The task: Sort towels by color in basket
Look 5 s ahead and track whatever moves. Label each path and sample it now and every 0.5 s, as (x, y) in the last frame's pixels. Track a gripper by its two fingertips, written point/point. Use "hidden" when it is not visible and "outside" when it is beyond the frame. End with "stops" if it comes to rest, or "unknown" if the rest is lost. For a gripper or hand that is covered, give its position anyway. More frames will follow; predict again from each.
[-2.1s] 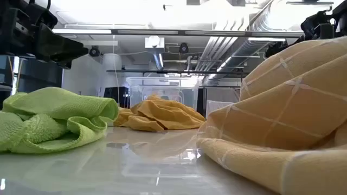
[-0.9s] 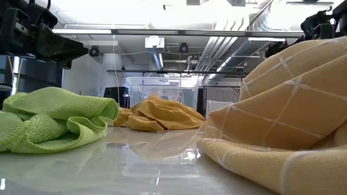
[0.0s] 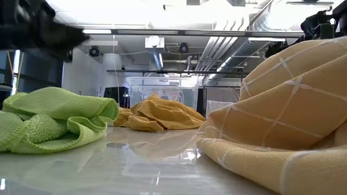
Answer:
mustard yellow towel: (160, 115) (160, 115) (160, 116) (164, 112) (175, 76) (171, 75) (168, 81) (166, 109) stops
lime green towel: (57, 120) (57, 120) (57, 120) (57, 120) (57, 120) (57, 120) (57, 120) (57, 120) (57, 120) (57, 121) (68, 122)
robot's left gripper: (89, 33)/(84, 27) (108, 51)/(107, 47) (141, 82)/(147, 80) (161, 128)/(165, 131) (179, 54)/(179, 54) (169, 37)/(169, 37) (167, 63)/(168, 65) (160, 35)/(162, 35) (138, 42)/(139, 42) (101, 76)/(95, 73) (73, 134)/(58, 135)

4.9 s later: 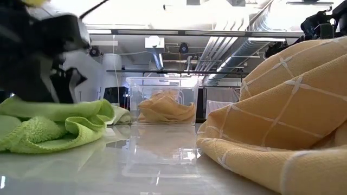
lime green towel: (55, 125) (121, 111) (174, 54) (191, 17) (191, 17) (202, 18) (233, 13) hidden hidden hidden hidden
robot's left gripper: (74, 123)/(60, 123) (113, 115)/(112, 116) (182, 27)/(182, 27) outside outside outside (174, 9)/(173, 7) (169, 20)/(168, 17) (170, 19)/(169, 17) (171, 18)/(169, 16) (172, 15)/(171, 13)
robot's right gripper: (266, 55)/(266, 55) (266, 55)/(266, 55) (270, 23)/(270, 23) outside/(260, 0) outside outside/(183, 2) outside outside outside outside outside

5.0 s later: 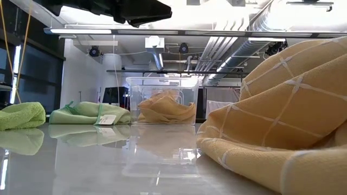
small yellow cloth: hidden hidden hidden hidden (160, 95) hidden hidden hidden hidden hidden (165, 50)
orange checked towel: (286, 120) (286, 120) (286, 120) (274, 122) (245, 126) (243, 126) stops
robot's left gripper: (172, 15)/(171, 13) (164, 39)/(164, 38) (158, 51)/(158, 51) (159, 47)/(159, 47) (147, 38)/(148, 39) (150, 33)/(149, 34) (202, 44)/(203, 45) (214, 71)/(221, 71) (204, 123)/(208, 128) (188, 132)/(188, 132) (172, 36)/(172, 37)
robot's right gripper: outside (241, 74)/(240, 78) (224, 107)/(224, 107) (199, 144)/(202, 143) (162, 79)/(162, 79) (203, 64)/(203, 64) (207, 92)/(208, 94) (224, 66)/(228, 71) (239, 42)/(241, 50) (258, 62)/(257, 69) (256, 64)/(256, 69)

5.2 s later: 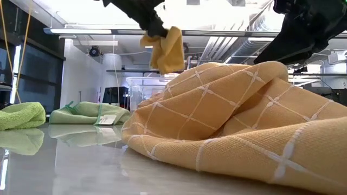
small yellow cloth: (165, 50) (164, 68) (162, 85) (162, 95) stops
orange checked towel: (241, 127) (241, 127) (241, 127) (242, 130) (241, 136) (176, 127) (138, 124) (147, 123) (156, 83) (162, 31) (172, 19)
robot's left gripper: (168, 36)/(168, 36) (166, 63)/(168, 64) (157, 46)/(160, 46) (147, 42)/(148, 44) (134, 36)/(134, 36) (131, 22)/(130, 25) (160, 69)/(154, 75) (158, 123)/(155, 131) (154, 86)/(153, 86) outside outside
robot's right gripper: (255, 64)/(255, 69) (255, 65)/(256, 69) (248, 62)/(251, 67) (213, 17)/(207, 33) (216, 135)/(205, 130) (190, 131)/(191, 130) (162, 113)/(166, 115) (181, 56)/(183, 63) (202, 25)/(204, 35) (219, 23)/(222, 29) (212, 41)/(216, 45)

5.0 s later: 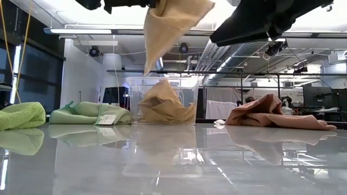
small yellow cloth: (162, 95) (162, 97) (162, 103) (162, 104) (162, 107) (162, 109) stops
orange checked towel: (172, 19) (171, 62) (162, 83) (162, 84) (164, 87) (166, 90) (167, 91) (167, 91) (167, 91) (166, 92) (165, 94)
robot's left gripper: outside (170, 45)/(170, 45) (157, 71)/(158, 72) (158, 55)/(159, 56) (141, 74)/(142, 74) (162, 94)/(162, 94) (159, 65)/(159, 65) (147, 67)/(147, 67) (128, 75)/(128, 75) (134, 70)/(134, 70) (145, 62)/(145, 62)
robot's right gripper: (212, 41)/(216, 45) (211, 46)/(215, 50) (210, 47)/(214, 51) (207, 51)/(212, 54) (207, 51)/(212, 55) (207, 52)/(213, 55) (200, 56)/(207, 58) (216, 66)/(222, 67) (197, 78)/(203, 81) (168, 84)/(173, 86) (182, 84)/(184, 84)

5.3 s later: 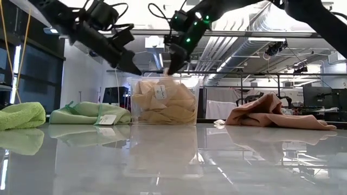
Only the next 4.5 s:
robot's left gripper: (141, 74)/(141, 74) (140, 75)/(140, 75) (137, 72)/(137, 72) (149, 92)/(149, 92) (157, 79)/(157, 79) (142, 61)/(142, 61) (129, 90)/(129, 90) (148, 91)/(148, 91) (136, 95)/(136, 95) (99, 98)/(100, 99)
robot's right gripper: (168, 74)/(169, 75) (166, 93)/(167, 92) (182, 64)/(183, 65) (203, 63)/(204, 65) (207, 73)/(207, 74) (205, 74)/(206, 75) (190, 59)/(191, 58) (188, 86)/(190, 83) (193, 76)/(197, 76) (190, 73)/(189, 74)

